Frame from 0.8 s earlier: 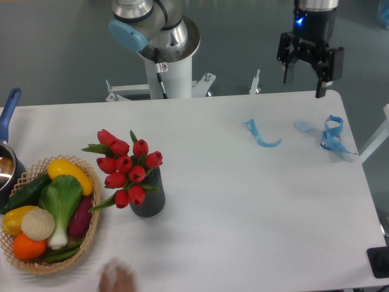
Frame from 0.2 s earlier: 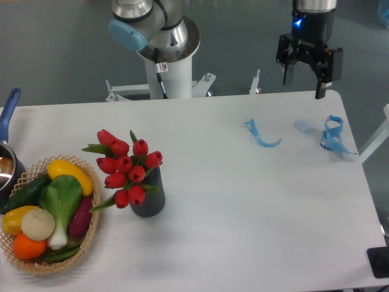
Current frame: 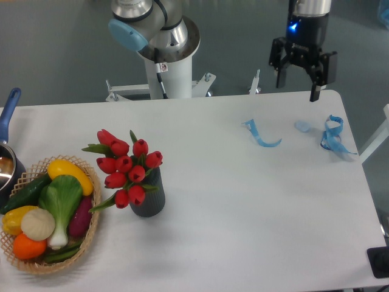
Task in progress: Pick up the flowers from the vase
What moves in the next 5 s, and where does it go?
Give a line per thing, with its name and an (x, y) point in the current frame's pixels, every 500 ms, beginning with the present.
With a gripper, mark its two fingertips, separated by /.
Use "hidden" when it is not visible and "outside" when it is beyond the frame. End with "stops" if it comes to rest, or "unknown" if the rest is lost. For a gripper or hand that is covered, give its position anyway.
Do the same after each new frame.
red tulip bouquet: (126, 170) (126, 170) (126, 170) (126, 170) (126, 170) (126, 170) (126, 170) (121, 170) (120, 167) (136, 153) (162, 134)
gripper: (315, 98)/(285, 86) (290, 118)/(251, 108) (239, 142)/(205, 127) (180, 158)/(151, 135) (158, 168)/(133, 142) (158, 173)/(133, 147) (143, 180)/(120, 152) (136, 177)/(124, 162) (138, 173)/(128, 162) (139, 161)/(127, 150) (152, 149)/(139, 137)

